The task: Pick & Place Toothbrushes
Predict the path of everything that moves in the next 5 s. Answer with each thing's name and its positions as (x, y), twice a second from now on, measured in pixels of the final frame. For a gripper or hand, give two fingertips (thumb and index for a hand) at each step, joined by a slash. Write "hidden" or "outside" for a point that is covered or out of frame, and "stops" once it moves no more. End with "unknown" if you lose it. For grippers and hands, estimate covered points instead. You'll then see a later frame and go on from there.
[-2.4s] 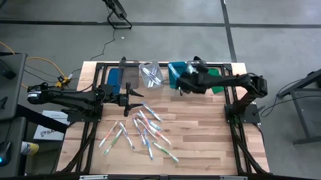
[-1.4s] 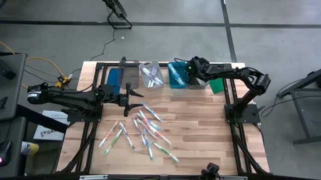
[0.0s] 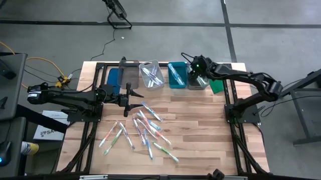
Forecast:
robot's right gripper: (190, 72)/(195, 68) (181, 87)/(185, 83) (173, 103)/(175, 98) (170, 120)/(172, 115) (168, 132)/(169, 126) (166, 138)/(167, 132) (165, 143)/(166, 137) (166, 145)/(167, 139) (167, 145)/(168, 139) (168, 144)/(169, 139) (169, 142)/(169, 141)

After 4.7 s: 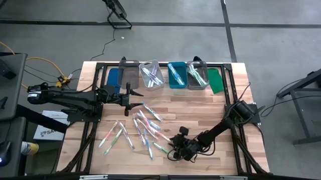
pink wrapped toothbrush: (160, 135) (159, 136) (159, 137) (156, 126) (154, 107) (154, 102) (152, 100) (150, 100) (149, 102) stops
robot's left gripper: (144, 96)/(143, 103) (144, 96)/(143, 103) (144, 96)/(143, 103) (144, 96)/(143, 103) (144, 96)/(143, 104) (144, 96)/(143, 103) (145, 96)/(143, 101) (145, 94)/(143, 98) (144, 94)/(141, 98) (142, 94)/(142, 95) (142, 95)/(141, 95)
robot's right gripper: (168, 144)/(170, 140) (169, 142)/(169, 142) (168, 143)/(168, 143) (167, 132)/(167, 132) (164, 116)/(164, 116) (163, 110)/(164, 110) (161, 109)/(161, 109) (160, 109)/(160, 109) (155, 108)/(156, 108) stops

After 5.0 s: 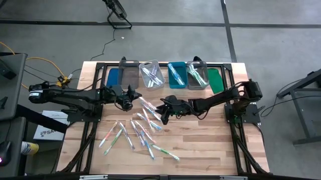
pink wrapped toothbrush: (149, 104) (144, 89) (139, 76) (136, 71) (132, 70) (131, 72) (131, 75) stops
hand on the left: outside outside outside outside (93, 171)/(95, 161) (94, 169)/(96, 160) (96, 167)/(98, 158) (96, 166)/(101, 157) (95, 168)/(98, 161) outside outside
robot's left gripper: (142, 95)/(141, 95) (137, 84)/(137, 84) (129, 66)/(129, 67) (127, 66)/(126, 67) (124, 58)/(124, 59) (125, 64)/(124, 64) (126, 66)/(125, 67) (125, 63)/(121, 66) (127, 59)/(124, 63) (129, 66)/(127, 70) (129, 81)/(126, 85)
robot's right gripper: (155, 110)/(156, 108) (167, 109)/(170, 104) (174, 106)/(176, 102) (180, 99)/(182, 95) (184, 97)/(186, 92) (184, 97)/(186, 92) (184, 97)/(186, 92) (184, 97)/(186, 92) (184, 97)/(186, 92) (183, 98)/(186, 93) (186, 101)/(188, 96)

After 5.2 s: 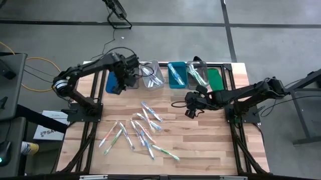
pink wrapped toothbrush: (148, 120) (148, 120) (148, 120) (148, 120) (148, 120) (147, 118) (145, 113) (143, 107) (141, 100) (140, 96) (140, 87)
robot's left gripper: (128, 86)/(125, 90) (139, 98)/(135, 102) (147, 110)/(143, 112) (149, 113)/(145, 115) (149, 113)/(145, 114) (145, 113)/(145, 113) (141, 108)/(141, 108) (139, 98)/(139, 98) (135, 90)/(135, 90) (133, 86)/(133, 86) (133, 76)/(133, 76)

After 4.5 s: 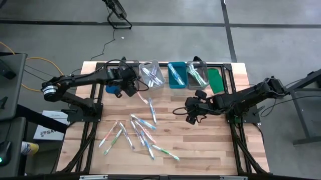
pink wrapped toothbrush: (140, 96) (140, 87) (132, 75) (131, 76) stops
hand on the left: outside outside (90, 179)/(94, 174) (98, 172)/(98, 165) (98, 170)/(100, 162) (98, 169)/(102, 160) (98, 168)/(102, 159) (96, 176)/(100, 168) outside outside outside
robot's left gripper: (133, 86)/(133, 86) (133, 76)/(133, 76) (125, 65)/(125, 65) (126, 65)/(126, 65) (125, 66)/(125, 66) (127, 69)/(127, 69) (128, 68)/(127, 69) (130, 61)/(128, 65) (141, 76)/(138, 79) (151, 94)/(145, 97) (154, 102)/(148, 103)

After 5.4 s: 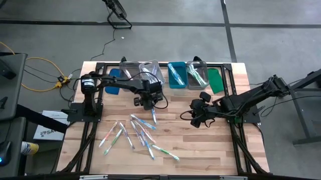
blue wrapped toothbrush: (152, 111) (152, 111) (152, 111) (152, 110) (157, 109) (165, 108) (173, 106) stops
robot's left gripper: (155, 104)/(149, 105) (153, 105)/(149, 105) (149, 106)/(149, 106) (149, 105)/(149, 105) (151, 104)/(151, 104) (163, 104)/(163, 104) (172, 102)/(172, 102) stops
robot's right gripper: (188, 111)/(190, 106) (188, 111)/(190, 106) (188, 111)/(190, 106) (188, 112)/(190, 107) (188, 110)/(190, 105) (187, 113)/(189, 108) (185, 111)/(188, 106) (180, 110)/(182, 105) (179, 109)/(181, 104) (179, 111)/(180, 105) (175, 111)/(176, 105)

